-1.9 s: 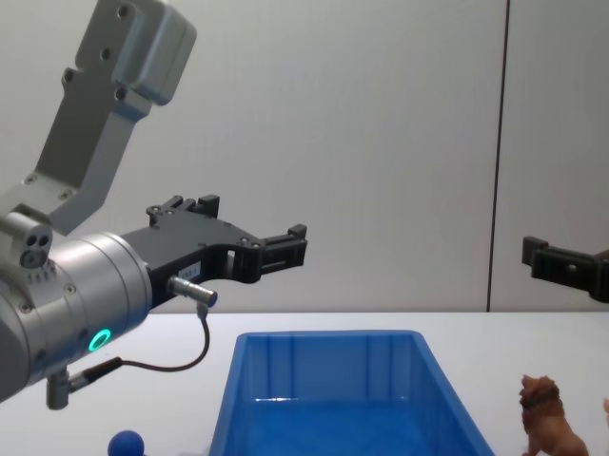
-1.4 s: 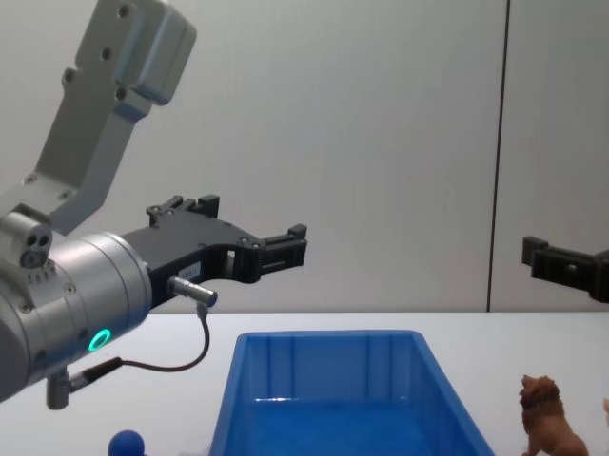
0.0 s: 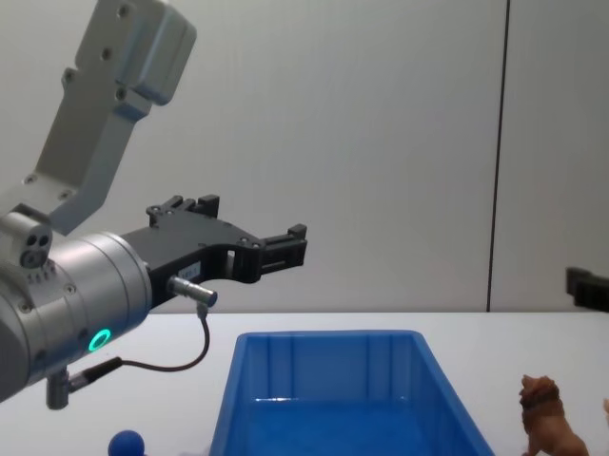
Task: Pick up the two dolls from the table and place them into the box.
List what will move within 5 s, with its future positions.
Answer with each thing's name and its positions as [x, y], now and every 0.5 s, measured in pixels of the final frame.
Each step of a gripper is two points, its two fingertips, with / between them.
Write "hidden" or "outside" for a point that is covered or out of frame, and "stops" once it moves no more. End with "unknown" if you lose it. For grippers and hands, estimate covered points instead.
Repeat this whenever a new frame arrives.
pink toy pig: [607, 416] [607, 416] [607, 416] [607, 409] [599, 375] [592, 341] [509, 374] [409, 424] [348, 454] stops
right gripper: [572, 281]/[607, 273] outside outside outside outside [580, 336]/[607, 327] [507, 324]/[548, 316] [416, 309]/[473, 303] [384, 303]/[457, 296] [444, 309]/[530, 300] [490, 352]/[581, 342]

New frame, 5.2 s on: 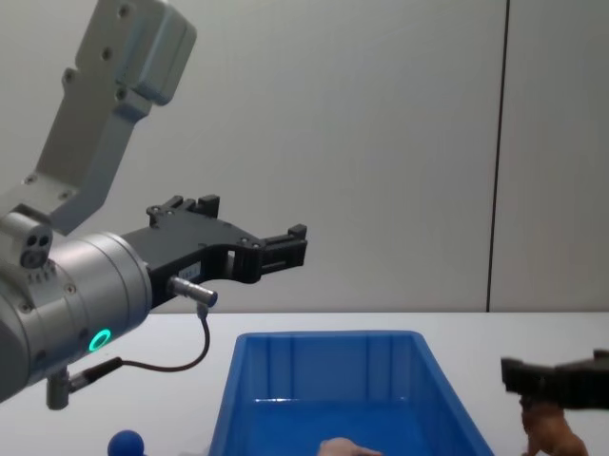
brown toy lion: [551, 427] [551, 427] [549, 427] [511, 359] [470, 303] [396, 411] [393, 417] [390, 423] [386, 429] stops
left gripper: [211, 206]/[299, 240] [211, 206]/[299, 240] [211, 206]/[299, 240] [211, 206]/[299, 240] [211, 206]/[299, 240] [211, 206]/[299, 240] [204, 212]/[292, 246] [197, 218]/[285, 251] [189, 224]/[278, 256] [152, 289]/[235, 318] [115, 354]/[192, 379]
right gripper: [507, 372]/[599, 362] [517, 441]/[600, 429] [546, 454]/[586, 454] [507, 382]/[546, 377] [464, 312]/[503, 302] [369, 296]/[422, 286] [409, 301]/[475, 290] [448, 305]/[528, 295] [487, 309]/[580, 299] [492, 309]/[585, 299] [496, 309]/[590, 299]

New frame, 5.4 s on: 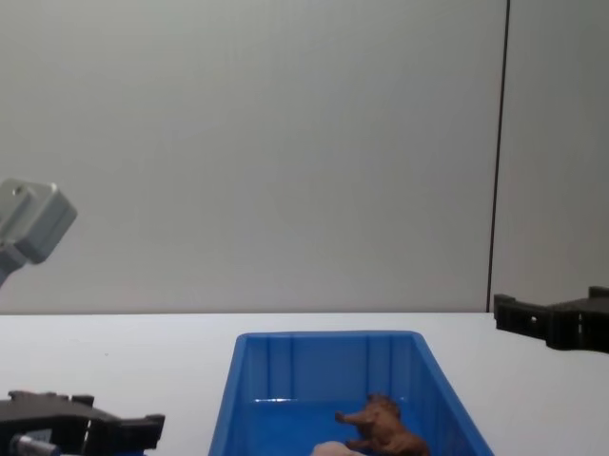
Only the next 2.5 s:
blue rounded toy: [127, 454] [132, 438] [137, 422] [175, 328] [247, 278] [303, 409]
left gripper: [86, 407]/[157, 428] [103, 400]/[156, 415] [121, 394]/[154, 401] [160, 303]/[189, 310] [228, 252]/[264, 258] [261, 232]/[324, 246]

